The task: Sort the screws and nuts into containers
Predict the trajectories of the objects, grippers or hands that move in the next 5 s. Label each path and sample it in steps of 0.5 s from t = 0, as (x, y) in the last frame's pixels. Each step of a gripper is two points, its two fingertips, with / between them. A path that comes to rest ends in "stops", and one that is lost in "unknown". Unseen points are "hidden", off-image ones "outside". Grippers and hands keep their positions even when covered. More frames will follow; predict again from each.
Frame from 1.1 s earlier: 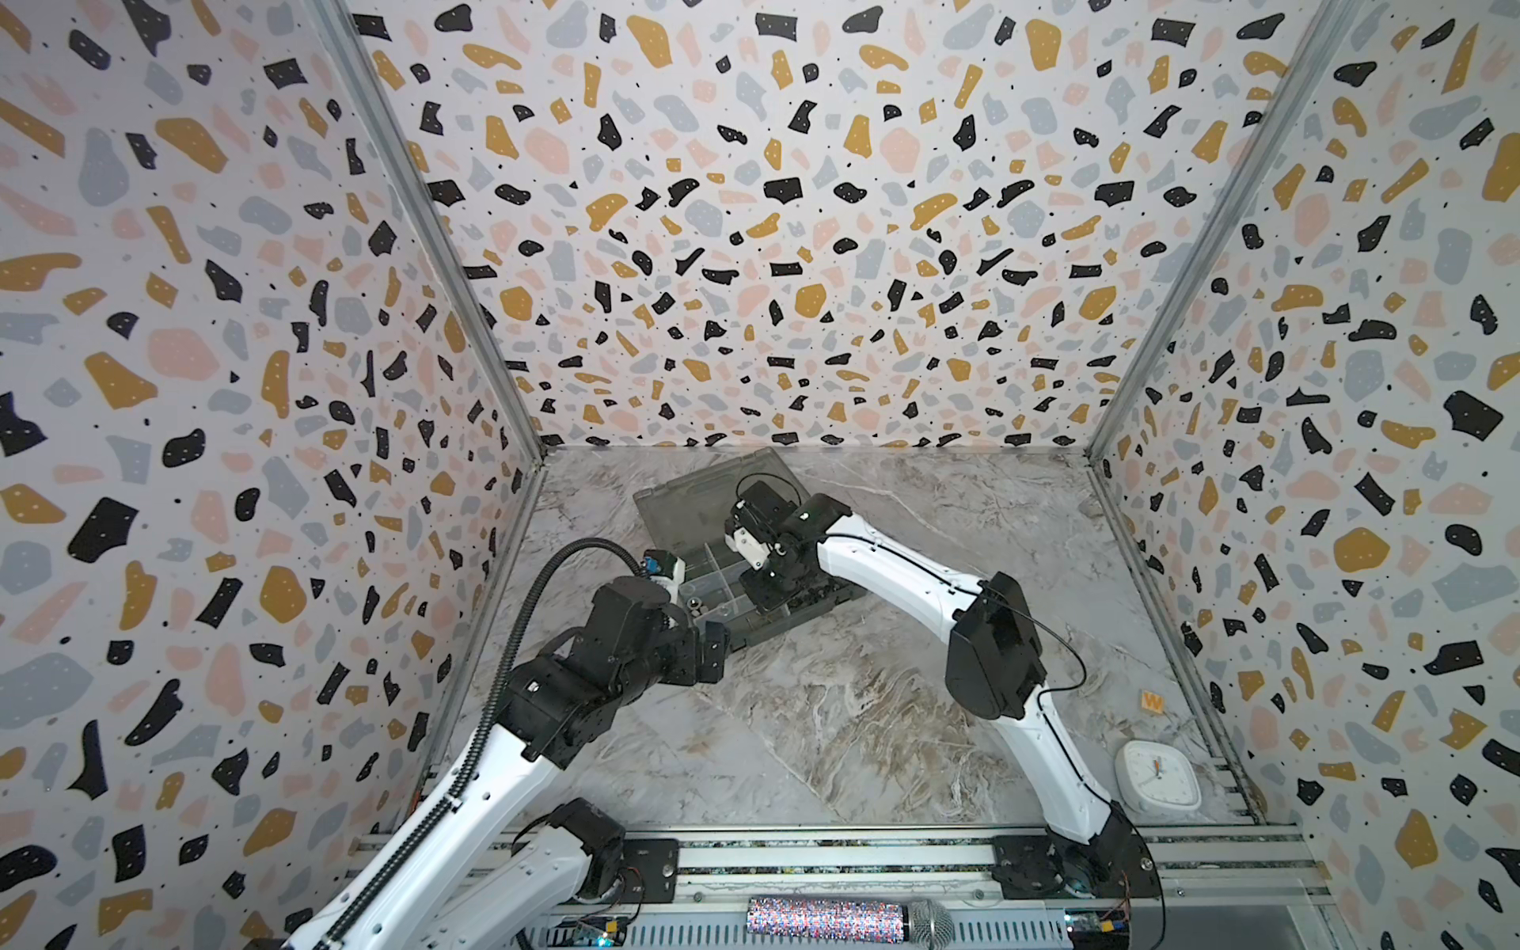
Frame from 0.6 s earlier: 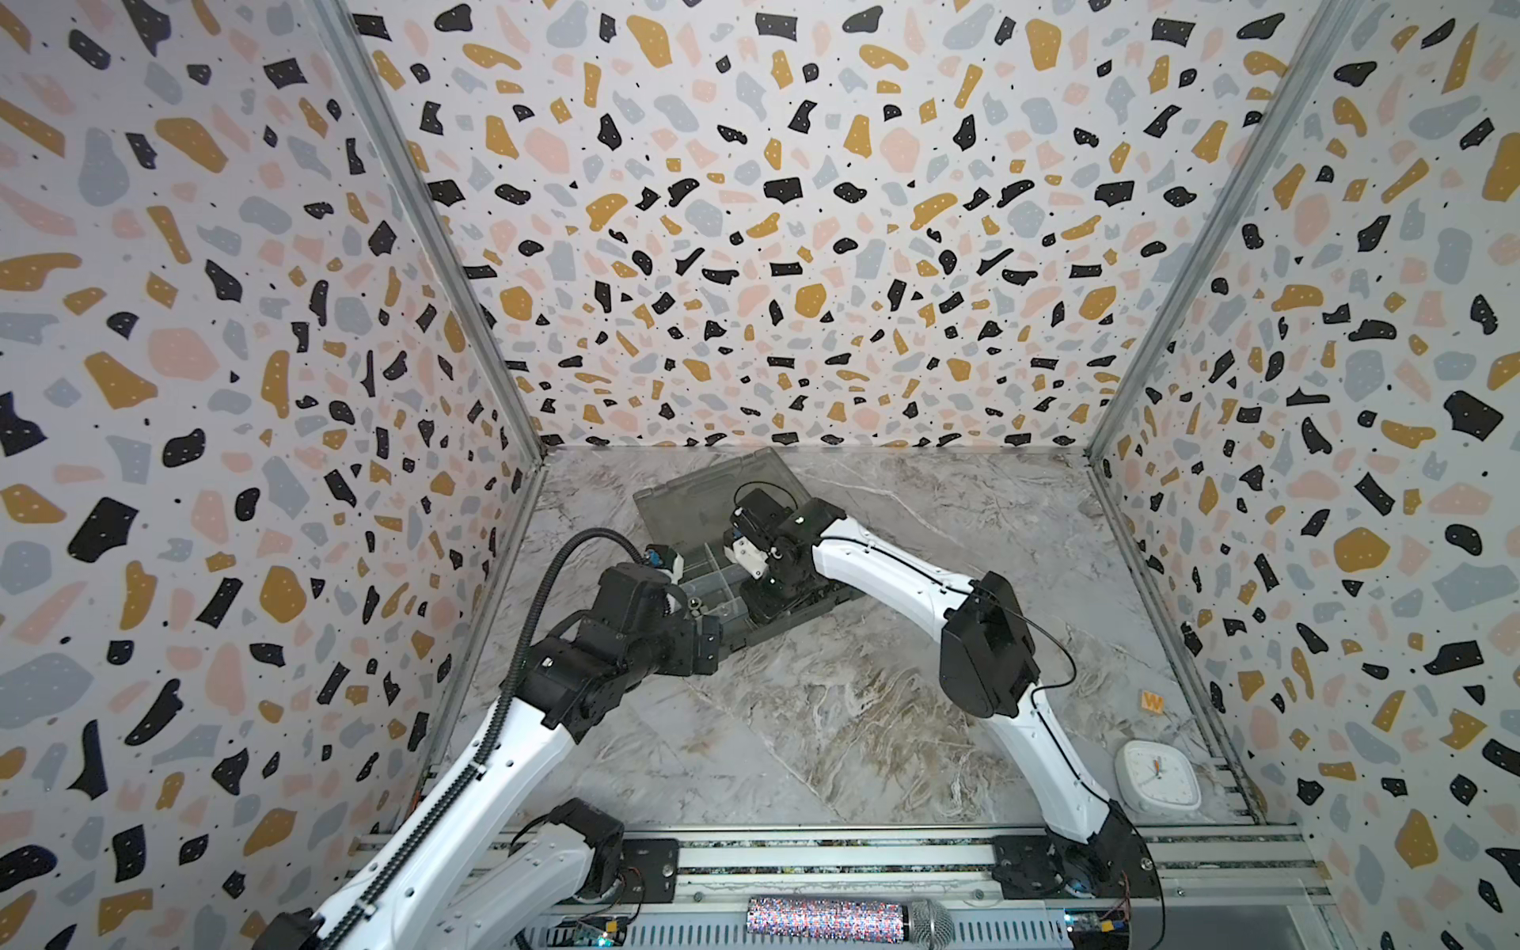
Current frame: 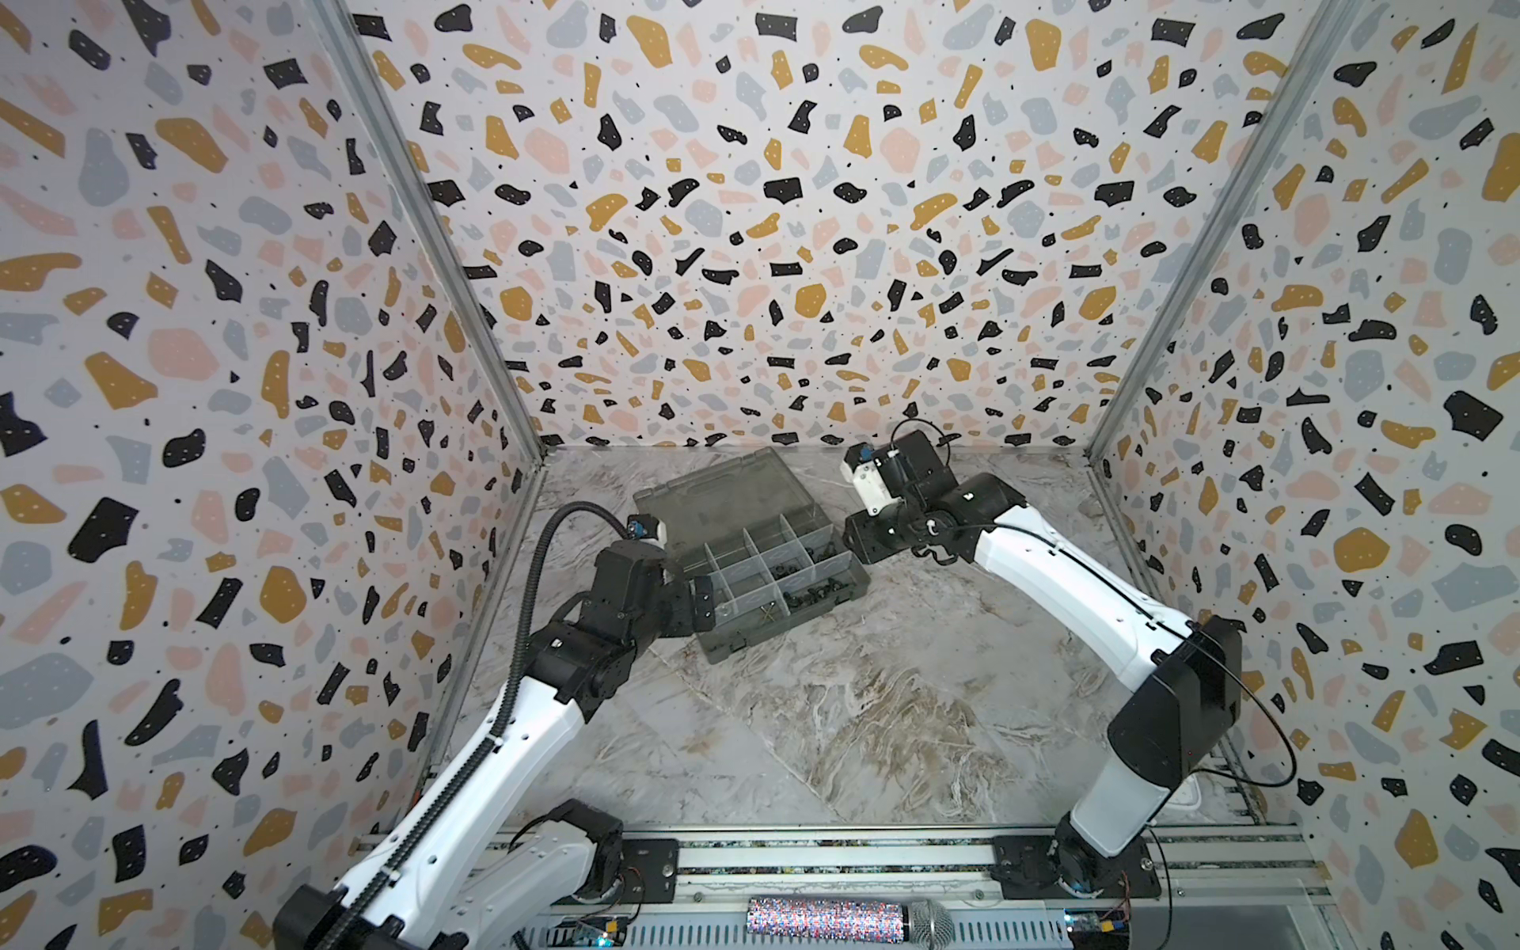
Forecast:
grey compartment organizer box: (751, 551) (751, 551) (751, 551) (765, 553) (793, 572) stops
robot's left gripper: (643, 591)/(708, 586) (641, 597)/(703, 583) (625, 593)/(686, 575) (628, 590)/(688, 572) (638, 584)/(697, 570) (609, 561)/(672, 547) (533, 597)/(597, 571) (537, 613)/(596, 588) (549, 601)/(609, 581) stops
robot's right gripper: (844, 542)/(866, 532) (869, 571)/(882, 567) (852, 573)/(862, 571) (868, 586)/(870, 585) (887, 615)/(906, 612) (884, 561)/(937, 550) (953, 595)/(1011, 590) (999, 583)/(1058, 587) (989, 589)/(1045, 585) stops

